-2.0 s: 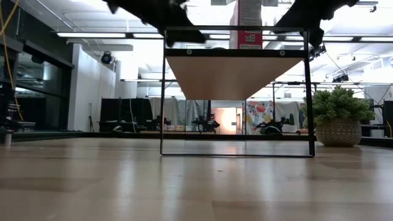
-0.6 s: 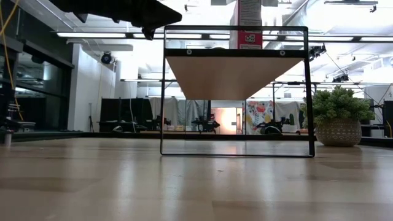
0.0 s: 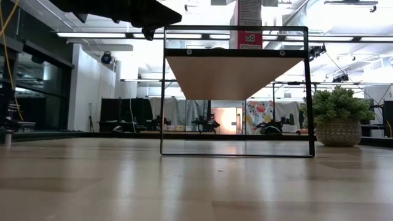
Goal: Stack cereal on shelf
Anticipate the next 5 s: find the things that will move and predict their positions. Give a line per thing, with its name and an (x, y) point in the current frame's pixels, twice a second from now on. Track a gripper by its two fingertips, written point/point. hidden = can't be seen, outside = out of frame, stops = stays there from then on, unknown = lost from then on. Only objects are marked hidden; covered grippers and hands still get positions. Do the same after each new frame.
small purple Raisin Bran box: hidden hidden hidden hidden hidden hidden hidden (205, 10) (211, 27) (217, 34) (220, 37)
robot's left gripper: (180, 18)/(180, 18) (180, 17)/(180, 17) (180, 18)/(180, 18) (180, 18)/(180, 18) (166, 37)/(166, 37) (153, 21)/(153, 21) (141, 8)/(141, 8) stops
robot's right gripper: outside outside outside outside outside outside outside (209, 1)/(214, 5) (212, 22)/(219, 26) (215, 29)/(223, 33) (216, 35)/(224, 38)

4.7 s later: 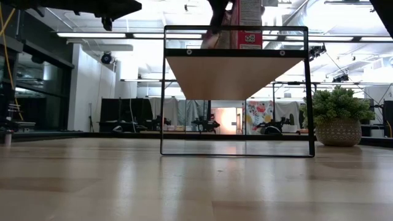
small purple Raisin Bran box: (220, 36) (220, 37) (219, 39) (217, 42) (212, 44) (206, 46) stops
robot's left gripper: (142, 6)/(142, 6) (142, 6)/(142, 6) (142, 7)/(142, 7) (142, 8)/(142, 8) (142, 8)/(142, 8) (142, 8)/(142, 8) (166, 26)/(166, 26) (178, 40)/(178, 40) (188, 56)/(188, 56) (189, 59)/(189, 59) (192, 63)/(192, 63)
robot's right gripper: (216, 33)/(224, 37) (216, 35)/(224, 38) (216, 36)/(224, 39) (214, 35)/(226, 40) (208, 33)/(225, 41) (200, 18)/(216, 29) (224, 14)/(228, 16) (220, 34)/(220, 34) (219, 44)/(219, 44) stops

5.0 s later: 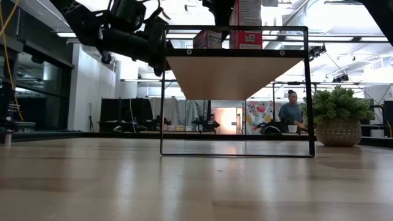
robot's left gripper: (192, 63)/(192, 63) (196, 64)/(196, 64) (196, 63)/(196, 63) (194, 66)/(194, 66) (193, 64)/(193, 64) (194, 65)/(194, 65) (198, 71)/(198, 71) (196, 73)/(196, 73) (177, 40)/(177, 40) stops
robot's right gripper: (220, 43)/(220, 43) (219, 33)/(219, 33) (225, 27)/(225, 27) (237, 13)/(237, 13) (282, 33)/(282, 33) (269, 60)/(269, 60) (251, 53)/(251, 53) (254, 55)/(254, 55) (303, 52)/(303, 52) (364, 66)/(375, 69) (370, 64)/outside

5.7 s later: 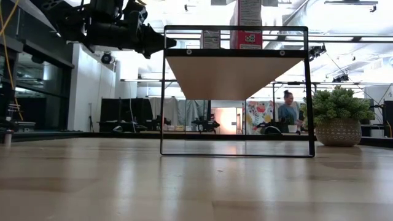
robot's left gripper: (176, 42)/(176, 42) (176, 42)/(176, 42) (176, 43)/(176, 43) (175, 43)/(175, 43) (175, 45)/(175, 45) (175, 44)/(175, 44) (175, 45)/(175, 45) (175, 45)/(175, 45) (175, 45)/(175, 45) (175, 46)/(175, 46) (167, 32)/(167, 32)

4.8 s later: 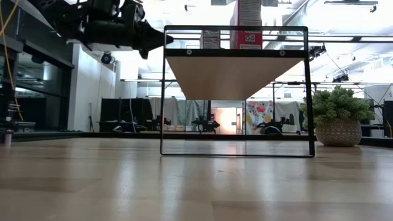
red Froot Loops box: hidden hidden hidden (199, 2) (207, 11) (209, 16) (222, 20) (226, 20) stops
robot's left gripper: (173, 39)/(173, 39) (151, 17)/(151, 17) (136, 3)/(136, 3) (137, 6)/(137, 6) stops
robot's right gripper: outside outside outside outside outside outside/(235, 3) outside/(232, 3) outside outside (281, 2)/(282, 2) (251, 26)/(251, 26)

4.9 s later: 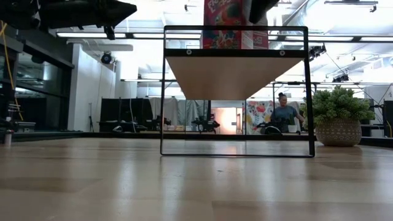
red Froot Loops box: (228, 20) (216, 21) (206, 22) (206, 22) (206, 22) (208, 22) (210, 21) stops
robot's left gripper: (137, 8)/(137, 8) (137, 8)/(137, 8) (137, 11)/(137, 11) (119, 3)/(119, 3) (168, 36)/(168, 36) (186, 40)/(186, 40) (193, 52)/(193, 52) (187, 49)/(187, 49) (193, 43)/(193, 43) (199, 50)/(199, 50) (200, 51)/(200, 51)
robot's right gripper: (255, 25)/(255, 25) (231, 25)/(231, 25) (216, 24)/(216, 24) outside outside outside outside (282, 13)/(282, 13) (274, 36)/(274, 36) (263, 29)/(263, 29) (263, 29)/(263, 29)

